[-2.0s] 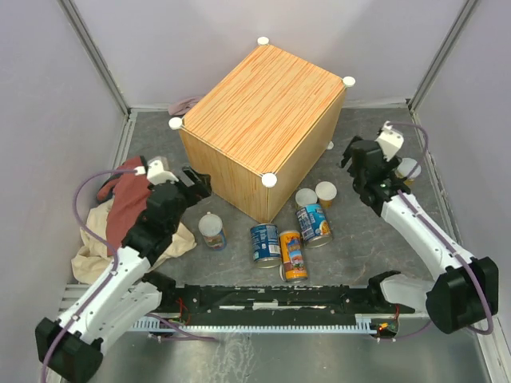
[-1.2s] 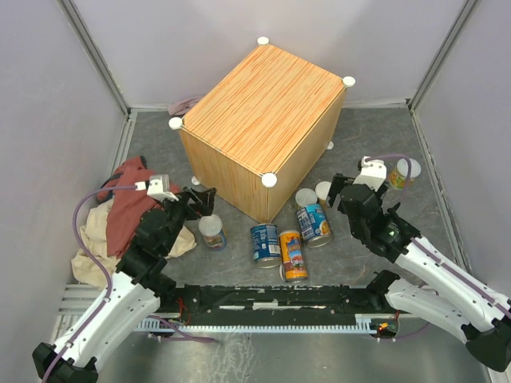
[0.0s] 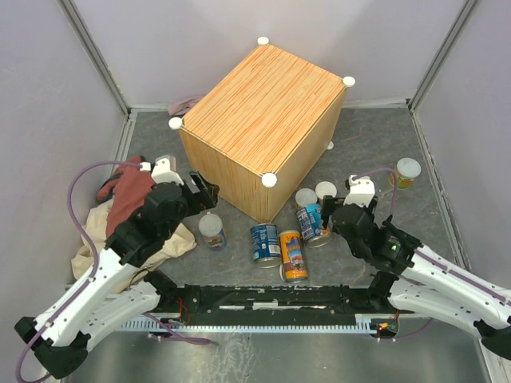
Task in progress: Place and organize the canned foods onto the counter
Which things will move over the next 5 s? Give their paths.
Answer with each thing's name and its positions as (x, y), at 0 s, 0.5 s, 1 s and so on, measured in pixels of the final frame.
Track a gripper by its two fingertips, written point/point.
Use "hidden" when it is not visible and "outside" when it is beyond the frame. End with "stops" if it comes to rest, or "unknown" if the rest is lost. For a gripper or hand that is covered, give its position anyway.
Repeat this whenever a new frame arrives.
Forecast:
tall blue and yellow can with white lid: (212, 231) (212, 231) (212, 231) (212, 231) (212, 231) (212, 231) (210, 229) (206, 225) (206, 204) (204, 179) (203, 155)
robot's left gripper: (191, 194)/(216, 187) (190, 204)/(218, 199) (189, 219)/(217, 215) (195, 226)/(224, 224) (193, 228)/(221, 226) (197, 228)/(222, 224) (197, 225)/(218, 220) (191, 222)/(212, 216) (191, 196)/(214, 191) (182, 167)/(207, 163) (181, 137)/(208, 133)
robot's right gripper: (321, 210)/(351, 210) (324, 211)/(354, 211) (325, 213)/(355, 213) (327, 216)/(356, 216) (326, 219)/(355, 219) (325, 221)/(354, 221) (324, 221)/(353, 221) (322, 222)/(351, 220) (324, 217)/(353, 215) stops

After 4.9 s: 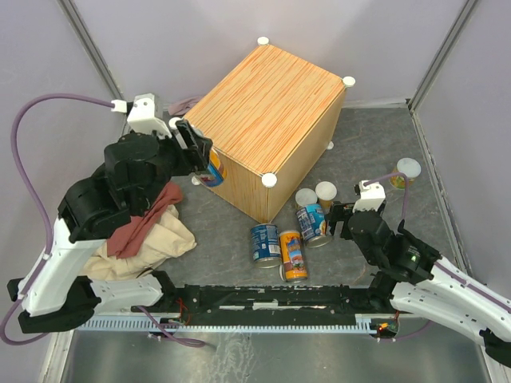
tall blue and yellow can with white lid: (202, 159) (207, 143) (219, 126) (211, 116) (203, 106) (200, 100) stops
robot's left gripper: (182, 144)/(208, 140) (189, 126)/(217, 125) (203, 107)/(233, 108) (215, 103)/(244, 105) (183, 85)/(211, 82) (179, 82)/(205, 77) (184, 80)/(209, 76) (183, 83)/(208, 78) (181, 83)/(211, 78) (182, 82)/(212, 76) (182, 78)/(215, 70)
robot's right gripper: (324, 215)/(354, 213) (325, 212)/(355, 209) (326, 203)/(357, 200) (321, 196)/(352, 191) (321, 196)/(351, 190) (319, 198)/(349, 192) (318, 199)/(348, 194) (317, 201)/(346, 196) (315, 202)/(345, 197) stops

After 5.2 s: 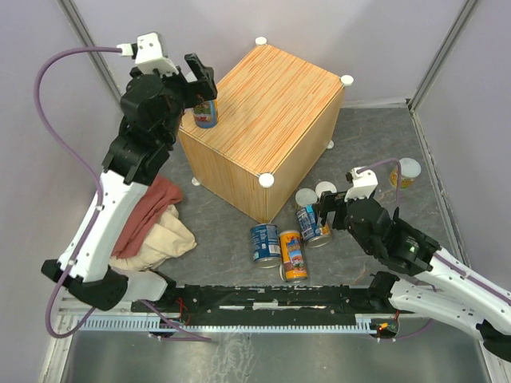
robot's left gripper: (175, 76)/(209, 69) (167, 97)/(199, 90) (188, 116)/(217, 113) (194, 125)/(222, 123) (196, 128)/(223, 126) (202, 132)/(229, 131) (208, 137)/(235, 137) (210, 139)/(237, 139) (214, 142)/(240, 142) (218, 144)/(244, 144) (220, 146)/(245, 146)
robot's right gripper: (312, 206)/(342, 201) (298, 227)/(325, 222) (281, 246)/(307, 238) (278, 253)/(304, 245) (283, 259)/(309, 251) (280, 261)/(305, 253) (283, 260)/(303, 254) (289, 260)/(308, 252) (291, 259)/(309, 250) (285, 263)/(306, 253) (286, 265)/(305, 256)

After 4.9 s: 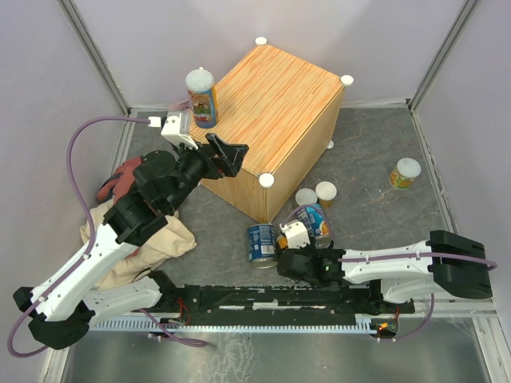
tall orange can with white spoon: (292, 256) (292, 255) (300, 255) (305, 248) (314, 234) (323, 214) (308, 200) (292, 196) (286, 193) (276, 187) (271, 183)
robot's left gripper: (219, 145)/(245, 146) (223, 147)/(248, 148) (229, 150)/(253, 151) (234, 154)/(257, 155) (242, 159)/(263, 161) (255, 161)/(274, 163) (262, 160)/(279, 164) (265, 160)/(281, 166) (268, 162)/(282, 169) (265, 163)/(277, 168) (258, 157)/(269, 162)
robot's right gripper: (285, 265)/(306, 255) (285, 264)/(303, 256) (293, 264)/(311, 256) (297, 259)/(315, 250) (304, 244)/(322, 232) (312, 224)/(332, 212) (295, 212)/(314, 197) (277, 207)/(297, 191) (269, 203)/(289, 186) (258, 197)/(279, 181) (253, 194)/(274, 178)

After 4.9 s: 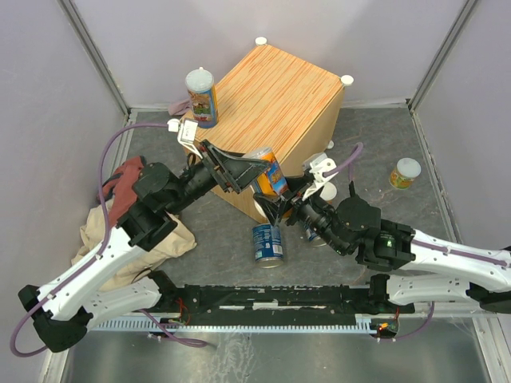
tall orange can with white spoon: (271, 183) (270, 182) (270, 181) (268, 186) (267, 185) (249, 151) (238, 136) (244, 131) (249, 126) (238, 120) (234, 119)
robot's left gripper: (258, 156)/(268, 162) (260, 156)/(269, 161) (261, 156)/(270, 161) (261, 157)/(270, 162) (259, 158)/(273, 164) (227, 117)/(245, 125) (224, 108)/(248, 119) (233, 103)/(258, 115) (239, 103)/(264, 114) (226, 97)/(251, 106) (219, 95)/(245, 103)
robot's right gripper: (254, 194)/(275, 178) (251, 192)/(272, 177) (253, 191)/(274, 176) (254, 192)/(278, 176) (263, 183)/(288, 167) (284, 185)/(309, 170) (293, 193)/(318, 179) (296, 199)/(321, 187) (308, 200)/(334, 190) (310, 207)/(339, 198) (309, 213)/(338, 206)

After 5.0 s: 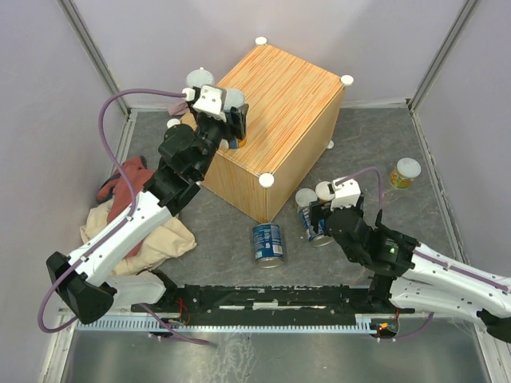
blue soup can with food picture: (317, 224) (317, 224) (317, 224) (317, 224) (314, 220) (311, 216) (313, 218) (318, 212) (323, 201) (328, 190) (320, 151)
robot's left gripper: (220, 95)/(245, 103) (211, 92)/(243, 101) (209, 90)/(242, 99) (201, 88)/(235, 96) (187, 90)/(221, 97) (187, 96)/(220, 103) (190, 100)/(222, 106) (192, 108)/(223, 113) (192, 112)/(221, 117) (193, 117)/(221, 122) (192, 123)/(218, 127)
robot's right gripper: (309, 212)/(338, 206) (305, 221)/(333, 215) (306, 223)/(333, 218) (305, 225)/(332, 220) (302, 221)/(327, 217) (297, 217)/(323, 212) (297, 218)/(321, 215) (305, 219)/(329, 215) (310, 216)/(334, 211) (313, 197)/(338, 189) (303, 154)/(330, 143)

